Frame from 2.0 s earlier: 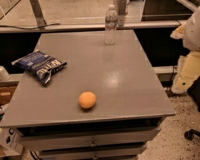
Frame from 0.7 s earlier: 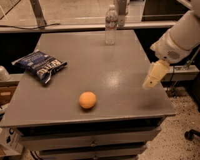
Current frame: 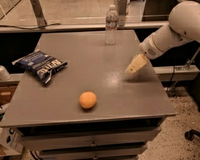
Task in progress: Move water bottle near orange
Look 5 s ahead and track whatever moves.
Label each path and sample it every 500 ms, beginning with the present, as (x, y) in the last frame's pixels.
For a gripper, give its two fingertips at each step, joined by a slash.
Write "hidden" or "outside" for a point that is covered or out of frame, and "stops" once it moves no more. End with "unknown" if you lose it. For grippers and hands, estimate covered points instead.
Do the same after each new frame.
robot gripper with cream fingers: (127, 73)/(139, 46) (119, 58)/(133, 37) (111, 47)/(125, 29) (106, 39)/(119, 22) (104, 31)/(115, 18) (103, 28)/(112, 18) (103, 24)/(108, 18) (103, 24)/(108, 18) (103, 23)/(107, 18) (105, 27)/(110, 21) (106, 27)/(111, 21)

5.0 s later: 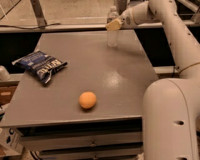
robot gripper with cream fingers: (106, 27)/(111, 21) (106, 27)/(110, 21) (106, 27)/(110, 21) (106, 27)/(110, 21) (106, 27)/(110, 21) (106, 27)/(110, 21) (105, 28)/(111, 20) (104, 30)/(113, 18) (104, 30)/(115, 16) (105, 29)/(116, 14) (105, 29)/(116, 14)

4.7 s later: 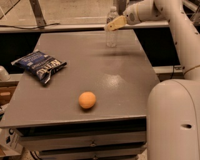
clear plastic water bottle: (112, 28) (112, 28) (112, 28) (112, 28) (114, 24) (115, 20) (117, 15) (117, 19) (115, 30) (112, 35) (112, 36)
robot gripper with cream fingers: (105, 29)/(116, 13) (105, 29)/(116, 14) (103, 29)/(114, 15) (105, 25)/(112, 17) (107, 20)/(112, 14) (109, 14)/(113, 9) (110, 8)/(115, 3) (110, 14)/(115, 8) (107, 25)/(112, 18) (104, 30)/(110, 22) (104, 32)/(109, 23)

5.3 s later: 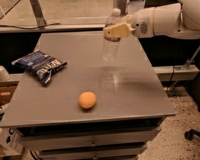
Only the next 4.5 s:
clear plastic water bottle: (112, 36) (116, 42) (116, 53) (113, 65) (108, 74) (106, 77) (105, 78) (105, 77) (104, 78) (102, 79)
robot gripper with cream fingers: (104, 32)/(109, 23) (108, 39)/(113, 29) (107, 50)/(114, 39) (104, 62)/(111, 51) (100, 72)/(107, 60) (97, 75)/(104, 63) (96, 77)/(103, 63) (96, 77)/(103, 63) (96, 84)/(106, 61) (96, 92)/(108, 59)

